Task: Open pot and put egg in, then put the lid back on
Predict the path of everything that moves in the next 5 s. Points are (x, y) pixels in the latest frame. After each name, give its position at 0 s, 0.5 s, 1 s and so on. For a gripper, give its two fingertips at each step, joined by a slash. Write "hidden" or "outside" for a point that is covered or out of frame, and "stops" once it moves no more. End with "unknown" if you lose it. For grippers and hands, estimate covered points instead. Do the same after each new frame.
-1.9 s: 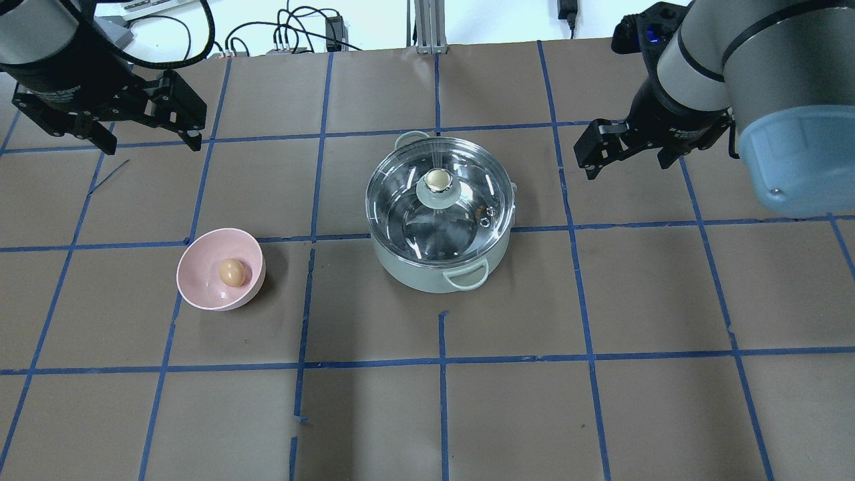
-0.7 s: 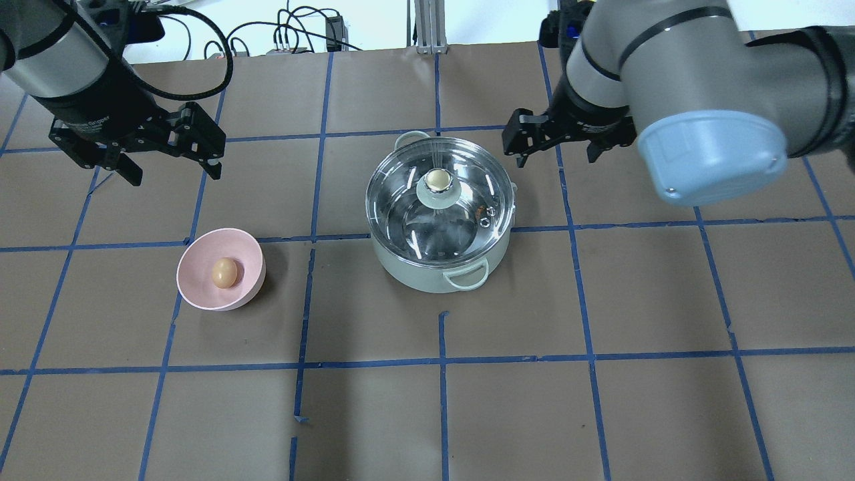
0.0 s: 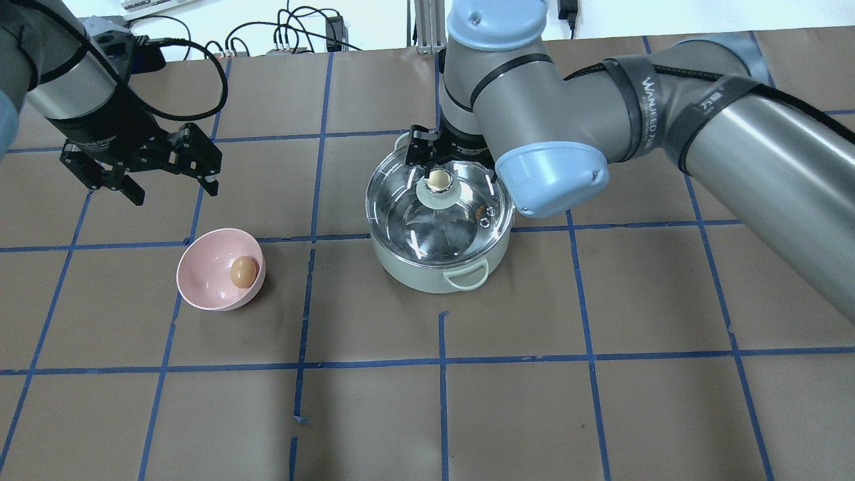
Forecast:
glass pot lid: (440, 200) (440, 200) (440, 200) (440, 200) (440, 200) (440, 200) (440, 200) (440, 200) (451, 192) (495, 181) (568, 170)
robot's left gripper: (144, 198)/(212, 190) (155, 225)/(213, 213) (182, 249)/(234, 238) (193, 261)/(243, 253) (198, 265)/(247, 259) (201, 265)/(248, 262) (197, 274)/(243, 272) (198, 275)/(244, 272) (201, 278)/(247, 276) (209, 280)/(248, 278) (222, 279)/(245, 278)
robot's right gripper: (431, 171)/(490, 177) (404, 180)/(461, 187) (404, 184)/(456, 190) (413, 189)/(454, 192) (416, 186)/(459, 188) (418, 181)/(458, 183) (418, 179)/(457, 182) (423, 180)/(453, 181) (429, 177)/(459, 178) (469, 153)/(501, 154) (550, 139)/(585, 138)

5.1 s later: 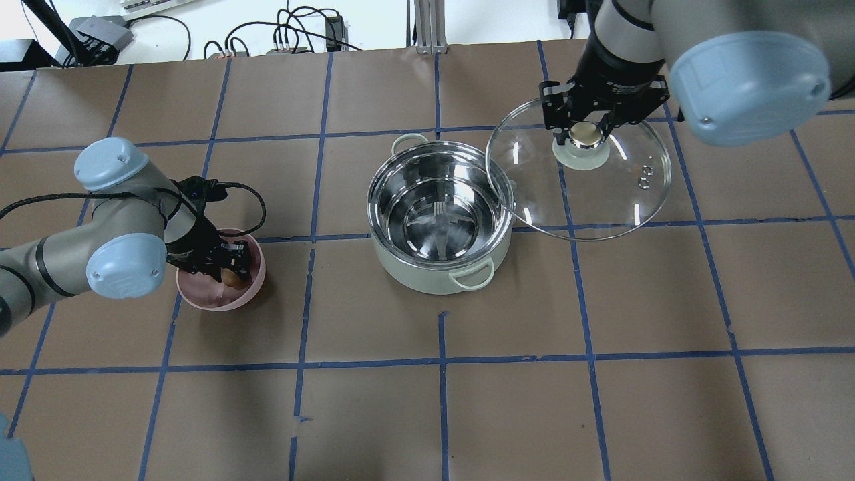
brown egg: (232, 275) (230, 269) (221, 241) (245, 201) (319, 192) (372, 179) (399, 187) hidden hidden hidden (399, 214)
glass pot lid: (578, 168) (608, 172) (635, 177) (639, 183) (641, 191) (643, 195) (643, 199) (640, 203) (640, 203) (637, 201) (603, 198)
robot's left gripper: (222, 278)/(244, 277) (219, 271)/(241, 270) (208, 245)/(232, 243) (236, 205)/(263, 202) (310, 192)/(338, 190) (362, 181)/(389, 182) (386, 188)/(412, 190) (393, 202)/(418, 205) (392, 210)/(417, 214) (382, 199)/(426, 207) (324, 165)/(379, 170)
robot's right gripper: (560, 139)/(596, 138) (590, 143)/(626, 140) (619, 148)/(655, 145) (621, 154)/(658, 151) (625, 164)/(662, 161) (625, 166)/(662, 163) (624, 170)/(661, 167) (622, 175)/(659, 173) (622, 176)/(658, 173) (622, 175)/(658, 173) (604, 167)/(640, 166)

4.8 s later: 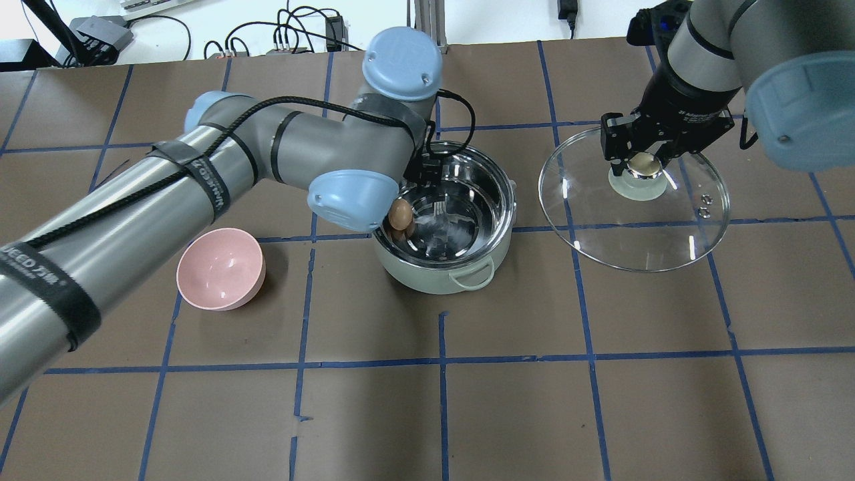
glass pot lid: (633, 198) (559, 198) (485, 199) (441, 201) (432, 207) (432, 211) (434, 210) (436, 208) (437, 206) stops
robot's left gripper: (362, 179)/(413, 188) (250, 158)/(311, 155) (173, 161)/(240, 148) (134, 158)/(206, 144) (135, 158)/(208, 146) (145, 153)/(217, 146) (150, 150)/(222, 145) (158, 146)/(228, 141) (165, 144)/(234, 137) (158, 140)/(229, 134) (158, 144)/(229, 138)
robot's right gripper: (617, 170)/(653, 168) (568, 166)/(604, 165) (471, 170)/(504, 169) (426, 177)/(457, 175) (416, 185)/(446, 182) (417, 189)/(447, 185) (419, 188)/(449, 183) (420, 185)/(449, 180) (422, 184)/(451, 179) (424, 181)/(454, 174) (417, 176)/(466, 166)

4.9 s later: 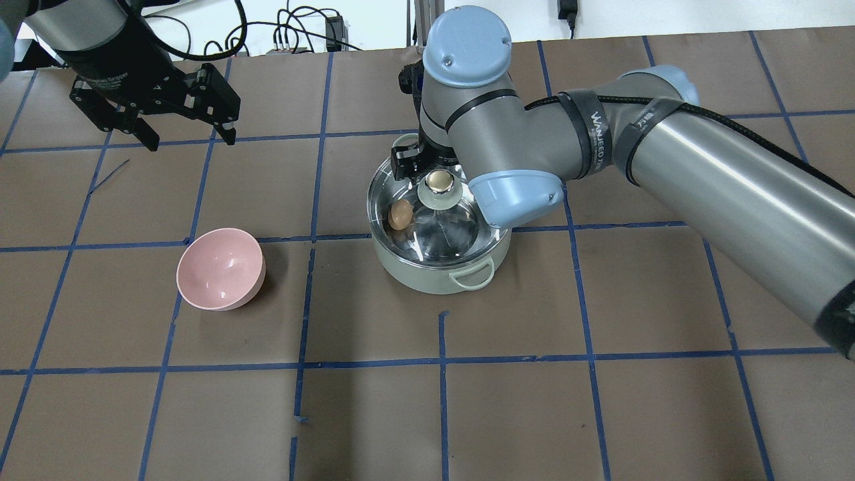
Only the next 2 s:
robot's left gripper: (158, 143)/(229, 138) (151, 145)/(224, 140) (142, 153)/(216, 150) (144, 159)/(219, 156) (144, 160)/(218, 157)
robot's right gripper: (417, 178)/(464, 168) (489, 137)/(546, 128) (586, 144)/(650, 135) (593, 184)/(659, 176) (595, 188)/(661, 179)

